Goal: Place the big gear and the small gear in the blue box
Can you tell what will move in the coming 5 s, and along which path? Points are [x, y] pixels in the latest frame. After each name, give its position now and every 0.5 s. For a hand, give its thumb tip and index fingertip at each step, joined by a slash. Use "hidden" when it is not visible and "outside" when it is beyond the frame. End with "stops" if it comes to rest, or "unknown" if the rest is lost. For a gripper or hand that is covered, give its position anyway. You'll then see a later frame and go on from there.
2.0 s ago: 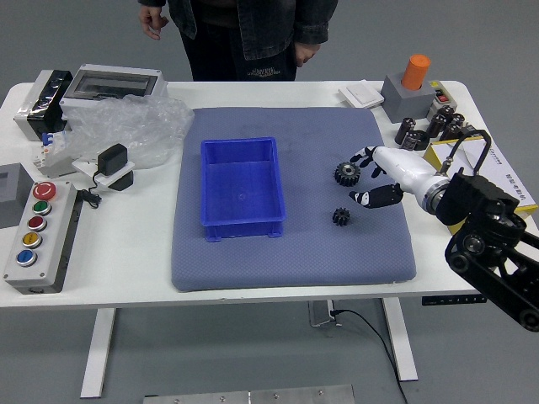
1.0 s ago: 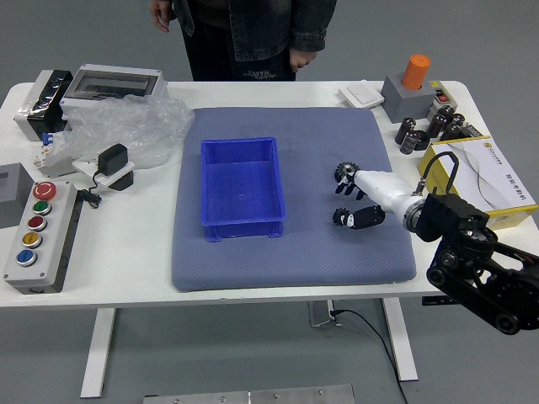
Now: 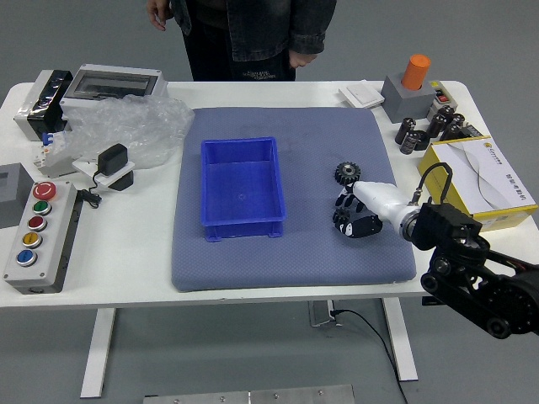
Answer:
small black gear: [341, 216] [341, 216] [341, 216] [340, 215] [339, 205] [337, 184] [319, 151] [265, 146] [248, 167] [259, 211] [259, 211]
white and black robot hand: [338, 226]/[337, 205] [337, 227]/[336, 208] [340, 227]/[336, 210] [341, 225]/[335, 209] [340, 215]/[334, 198] [340, 194]/[333, 176] [321, 162]/[315, 141] [268, 157]/[260, 136] [249, 178]/[241, 152] [254, 179]/[255, 134] [305, 167]/[309, 127]
human hand on the left: [163, 23]/[164, 30] [165, 23]/[167, 30] [169, 25]/[170, 32] [172, 32]/[174, 38] [170, 38]/[174, 44] [170, 31]/[175, 37] [168, 26]/[174, 32] [168, 23]/[174, 29] stops
human hand on the right: [291, 62]/[293, 67] [291, 62]/[294, 68] [294, 61]/[297, 66] [300, 60]/[302, 66] [303, 63]/[306, 68] [300, 65]/[303, 71] [294, 64]/[297, 70] stops

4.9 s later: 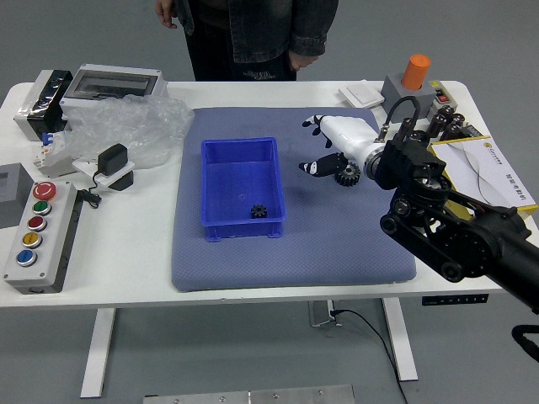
white and black robot hand: [300, 166]/[303, 125] [326, 171]/[331, 136] [339, 176]/[345, 146] [339, 182]/[344, 156] [336, 185]/[342, 163] [334, 184]/[339, 167] [333, 179]/[339, 167] [337, 171]/[343, 162] [341, 167]/[344, 160] [341, 169]/[344, 147] [336, 177]/[343, 148]
human hand on the left: [169, 21]/[176, 28] [171, 21]/[178, 28] [172, 21]/[179, 27] [162, 0]/[157, 2] outside outside outside outside outside outside [175, 8]/[178, 13]

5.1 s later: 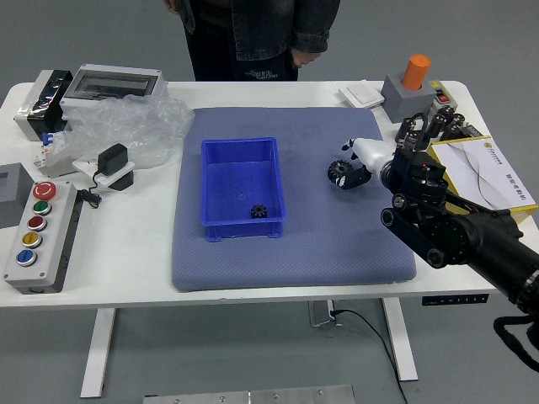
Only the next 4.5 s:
big black gear: [339, 172] [339, 172] [339, 172] [339, 173] [337, 167] [336, 150] [310, 125] [246, 142] [239, 164] [248, 180]
white and black robot hand: [334, 178]/[343, 149] [336, 185]/[345, 157] [334, 183]/[342, 159] [333, 183]/[341, 162] [329, 176]/[340, 155] [328, 159]/[339, 138] [303, 137]/[313, 111] [242, 158]/[247, 125] [234, 179]/[239, 147] [240, 171]/[251, 121]
human hand on the left: [175, 8]/[178, 13] [178, 18]/[181, 24] stops

